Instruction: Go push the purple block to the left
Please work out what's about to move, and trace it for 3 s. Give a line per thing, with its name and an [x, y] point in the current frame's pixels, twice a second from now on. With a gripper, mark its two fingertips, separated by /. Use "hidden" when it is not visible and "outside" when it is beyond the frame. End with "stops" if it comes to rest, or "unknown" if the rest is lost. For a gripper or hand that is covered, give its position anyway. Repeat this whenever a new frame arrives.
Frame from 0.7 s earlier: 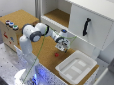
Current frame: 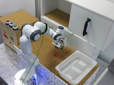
purple block: [57, 47] [54, 46] [53, 46] [53, 46] [52, 45] [51, 44] [49, 44]
gripper: [60, 45]/[60, 45] [57, 43]/[57, 43] [55, 42]/[55, 42] [58, 43]/[58, 43] [57, 44]/[57, 44] [54, 43]/[54, 43] [52, 42]/[52, 42]

